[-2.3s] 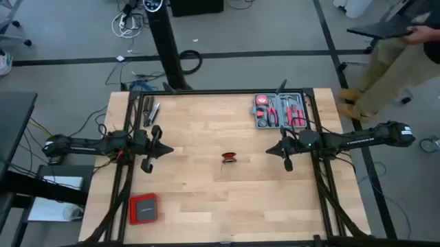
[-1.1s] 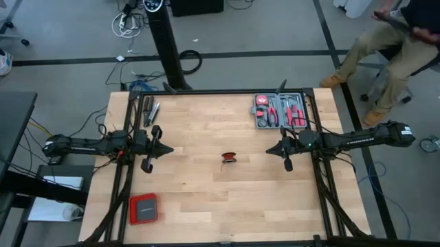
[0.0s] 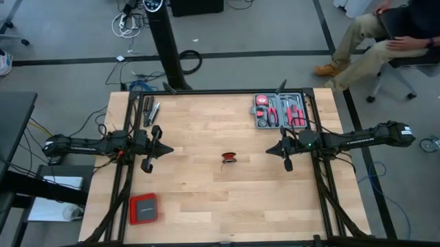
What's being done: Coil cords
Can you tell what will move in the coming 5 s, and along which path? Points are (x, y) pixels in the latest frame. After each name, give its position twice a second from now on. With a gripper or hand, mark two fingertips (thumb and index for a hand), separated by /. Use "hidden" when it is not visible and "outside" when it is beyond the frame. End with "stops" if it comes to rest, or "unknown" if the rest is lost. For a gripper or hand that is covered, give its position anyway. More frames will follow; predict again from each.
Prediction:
laptop: (397, 25) (377, 28) (352, 31) (325, 34) (302, 34) (285, 29) (281, 22) (285, 26) (297, 27) (306, 29) (308, 28)
hand on the left: (382, 12)/(375, 13) (365, 16)/(357, 18) (354, 22)/(345, 26) (342, 29)/(335, 35) (320, 30)/(314, 37) (302, 23)/(297, 27) (290, 9)/(284, 9) (294, 8)/(286, 7) (318, 8)/(311, 9) (331, 8)/(324, 9) (334, 10)/(327, 12)
hand on the right: (396, 38)/(387, 43) (372, 38)/(365, 42) (345, 36)/(338, 40) (316, 34)/(308, 37) (293, 34)/(285, 38) (274, 33)/(268, 37) (270, 36)/(265, 40) (279, 44)/(273, 47) (303, 29)/(296, 35) (327, 12)/(321, 16) (327, 14)/(321, 17)
robot's left gripper: (174, 151)/(174, 151) (174, 151)/(174, 151) (174, 151)/(174, 151) (174, 151)/(174, 151) (174, 151)/(174, 151) (173, 149)/(173, 149) (169, 138)/(169, 138) (174, 135)/(174, 136) (186, 135)/(186, 136) (202, 139)/(202, 139) (215, 149)/(215, 149)
robot's right gripper: (266, 152)/(266, 151) (266, 152)/(266, 151) (266, 152)/(266, 151) (266, 152)/(266, 151) (266, 152)/(266, 151) (264, 145)/(264, 145) (267, 135)/(267, 134) (255, 133)/(255, 132) (242, 140)/(242, 140) (240, 144)/(240, 141) (237, 150)/(237, 146)

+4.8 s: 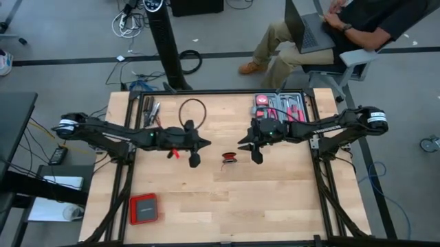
spool of red wire: (229, 158) (229, 158) (229, 158) (230, 158) (230, 158) (228, 156) (225, 153) (226, 145) (228, 138) stops
hand on the left: (337, 10)/(331, 12) (329, 9)/(322, 12) (311, 14)/(303, 14) (301, 21)/(291, 21) (305, 20)/(294, 18) (320, 27)/(314, 28) (323, 27)/(317, 29) stops
hand on the right: (329, 14)/(324, 16) (323, 14)/(317, 19) (312, 34)/(305, 39) (309, 40)/(302, 47) (310, 37)/(300, 42) (307, 36)/(298, 40) (311, 33)/(303, 38) (312, 32)/(305, 36) stops
robot's left gripper: (211, 144)/(211, 144) (216, 154)/(216, 154) (216, 160)/(216, 160) (217, 158)/(218, 161) (219, 159)/(220, 162) (219, 159)/(219, 162) (217, 159)/(217, 162) (217, 148)/(217, 152) (220, 144)/(220, 147) stops
robot's right gripper: (238, 148)/(238, 144) (235, 154)/(235, 149) (234, 154)/(234, 149) (234, 153)/(234, 149) (234, 155)/(234, 150) (232, 155)/(232, 154) (230, 152)/(230, 152) (233, 141)/(233, 141) (236, 135)/(236, 135) stops

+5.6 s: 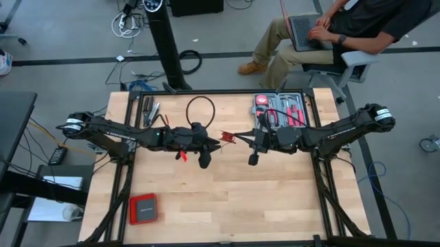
spool of red wire: (228, 137) (228, 137) (227, 136) (227, 133) (227, 133) (228, 134) (230, 137) (231, 132) (231, 128) (232, 128) (241, 135)
robot's left gripper: (219, 142)/(221, 146) (221, 140)/(223, 143) (222, 142)/(223, 145) (223, 142)/(224, 145) (223, 144)/(223, 144) (224, 151)/(224, 151) (219, 150)/(219, 150) (210, 149)/(210, 149) (211, 154)/(211, 154) (215, 160)/(215, 160) (209, 145)/(209, 145)
robot's right gripper: (235, 134)/(235, 134) (234, 136)/(235, 136) (235, 133)/(235, 133) (235, 131)/(235, 131) (235, 131)/(235, 131) (236, 131)/(236, 131) (237, 135)/(237, 135) (241, 133)/(241, 133) (237, 122)/(237, 122) (239, 128)/(239, 128) (244, 144)/(244, 144)

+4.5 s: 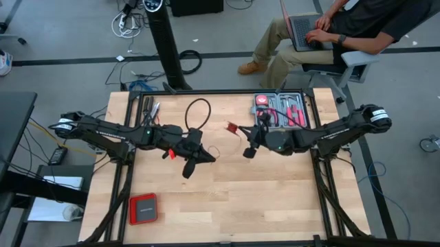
spool of red wire: (232, 128) (241, 135) (250, 142) (251, 151) (250, 152) (246, 143) (244, 139) (238, 135) (230, 130) (227, 127) (227, 126)
robot's left gripper: (215, 160)/(215, 160) (209, 145)/(209, 145) (202, 153)/(202, 153) (191, 145)/(191, 145) (191, 150)/(191, 150) (200, 157)/(200, 157) (205, 156)/(205, 158) (216, 150)/(217, 156) (227, 151)/(227, 157) (232, 152)/(232, 158) (232, 150)/(233, 155)
robot's right gripper: (239, 128)/(239, 128) (244, 144)/(244, 144) (256, 140)/(256, 140) (260, 153)/(260, 153) (257, 147)/(257, 147) (254, 141)/(254, 141) (252, 137)/(252, 137) (249, 132)/(249, 132) (238, 127)/(238, 127) stops

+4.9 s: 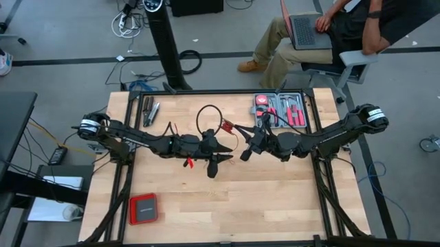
spool of red wire: (227, 126) (227, 126) (227, 125) (227, 124) (227, 125) (231, 131) (236, 140) (239, 148) (239, 154) (238, 152) (236, 134)
robot's left gripper: (232, 150)/(233, 156) (231, 146)/(232, 151) (231, 145)/(232, 150) (230, 148)/(231, 150) (230, 150)/(230, 150) (226, 152)/(226, 152) (207, 157)/(207, 157) (206, 167)/(206, 171) (208, 169)/(208, 176) (217, 160)/(218, 167) (220, 151)/(221, 158)
robot's right gripper: (235, 126)/(235, 126) (235, 126)/(235, 126) (235, 126)/(235, 126) (235, 124)/(235, 124) (235, 124)/(235, 124) (240, 128)/(240, 128) (246, 144)/(246, 144) (247, 148)/(247, 148) (247, 151)/(247, 151) (247, 151)/(247, 151) (244, 132)/(244, 132)

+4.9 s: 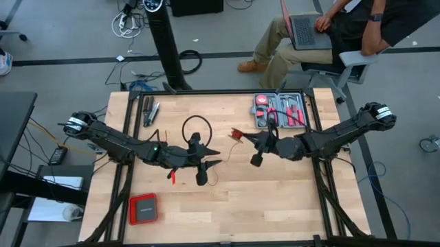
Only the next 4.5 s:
laptop: (305, 26) (303, 26) (314, 33) (334, 48) (340, 54) (338, 53) (331, 47) (325, 43) (329, 45) (333, 47)
hand on the left: (325, 27)/(319, 31) (322, 27)/(313, 29) (333, 34)/(322, 35) (353, 50)/(343, 51) (359, 56)/(350, 58) (360, 56)/(351, 57) (355, 50)/(347, 53) (346, 45)/(340, 47) (349, 46)/(342, 48) (351, 46)/(344, 48)
hand on the right: outside outside outside (432, 19)/(438, 16) (433, 25)/(438, 23) (426, 21)/(434, 18) (430, 8)/(437, 5) (421, 4)/(430, 1) outside outside
robot's left gripper: (220, 153)/(221, 160) (225, 148)/(227, 154) (227, 144)/(230, 150) (227, 144)/(230, 150) (225, 141)/(228, 147) (225, 142)/(228, 147) (227, 149)/(227, 149) (227, 152)/(227, 152) (219, 149)/(219, 149) (210, 160)/(210, 161)

